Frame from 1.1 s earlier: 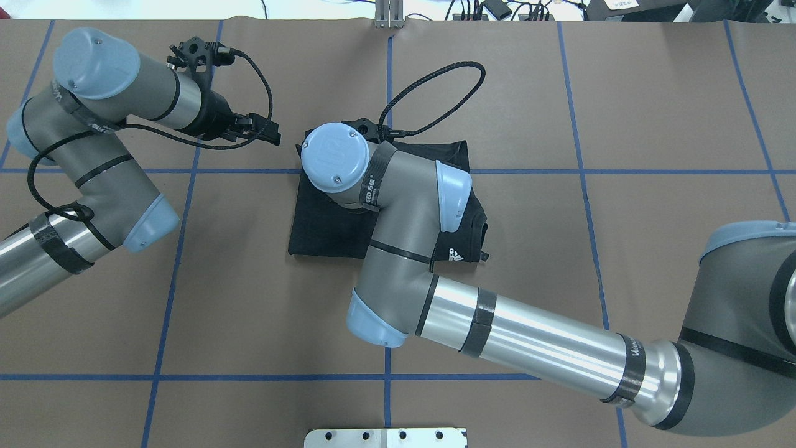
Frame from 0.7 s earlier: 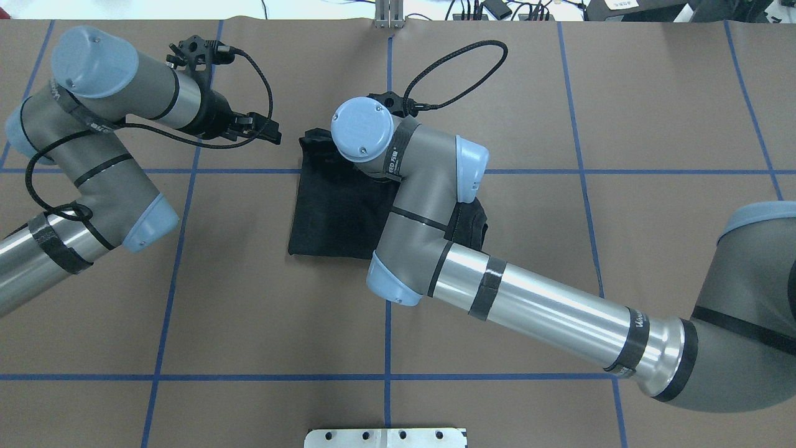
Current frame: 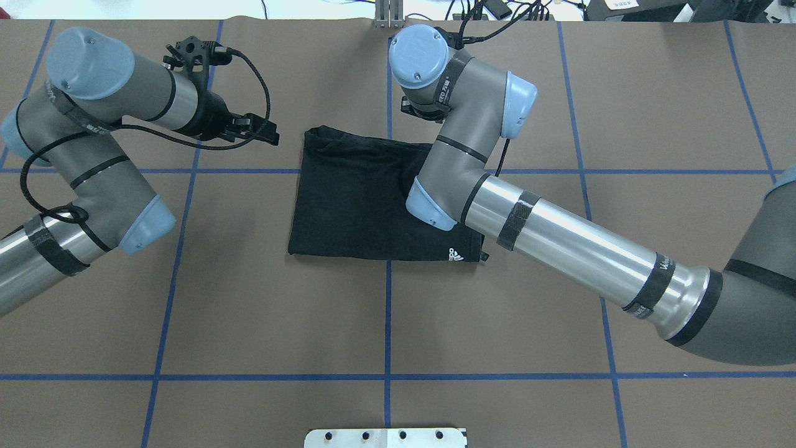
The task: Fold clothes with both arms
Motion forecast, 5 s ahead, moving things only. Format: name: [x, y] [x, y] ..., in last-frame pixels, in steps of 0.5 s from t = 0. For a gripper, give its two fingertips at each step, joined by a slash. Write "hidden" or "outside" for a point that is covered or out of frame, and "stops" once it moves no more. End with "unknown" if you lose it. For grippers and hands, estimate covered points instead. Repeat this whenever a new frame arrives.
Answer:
robot's left gripper: [238, 137]/[278, 140] [220, 138]/[259, 142] [139, 126]/[178, 140] outside/[38, 114] outside outside outside outside outside stops
robot's right gripper: [439, 120]/[439, 120] [438, 124]/[443, 124] [513, 141]/[553, 135] [681, 162]/[729, 148] outside outside outside outside stops

